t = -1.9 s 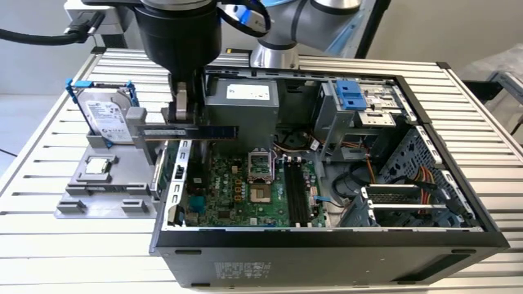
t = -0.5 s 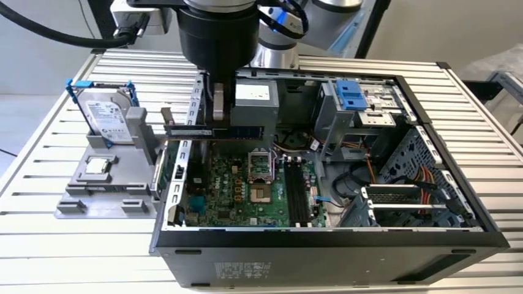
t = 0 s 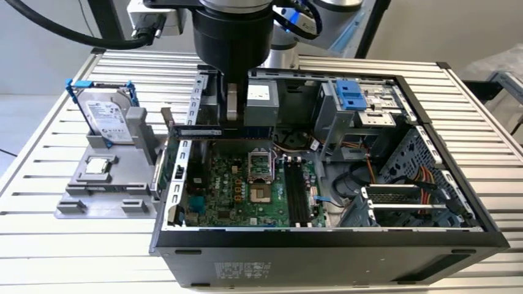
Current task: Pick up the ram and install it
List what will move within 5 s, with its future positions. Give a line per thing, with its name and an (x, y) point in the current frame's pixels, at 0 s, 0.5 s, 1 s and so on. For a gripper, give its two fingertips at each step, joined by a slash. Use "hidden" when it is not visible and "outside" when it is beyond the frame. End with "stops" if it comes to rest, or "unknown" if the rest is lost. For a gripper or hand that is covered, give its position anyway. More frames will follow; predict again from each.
RAM stick: (224, 132) (229, 132) (233, 132) (237, 132) (247, 132) (256, 132) (266, 132) (276, 132) (287, 132) (297, 133) (307, 133)
gripper: (231, 133)/(231, 133) (237, 133)/(237, 133) (240, 133)/(240, 133) (244, 133)/(244, 133) (253, 133)/(253, 133) (263, 133)/(263, 133) (273, 133)/(273, 133) (283, 133)/(283, 133) (293, 134)/(293, 134) (303, 134)/(303, 134) (312, 134)/(312, 134)

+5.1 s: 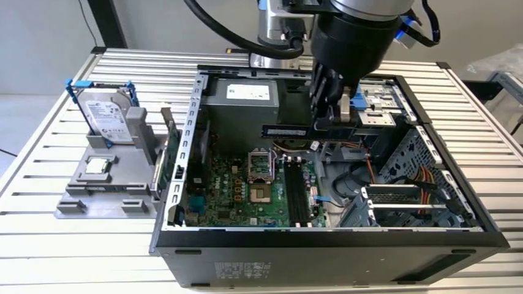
RAM stick: (309, 133) (318, 133) (325, 133) (330, 133) (333, 133) stops
gripper: (314, 134)/(314, 134) (321, 134)/(321, 134) (327, 134)/(327, 134) (333, 134)/(333, 134) (338, 134)/(338, 134) stops

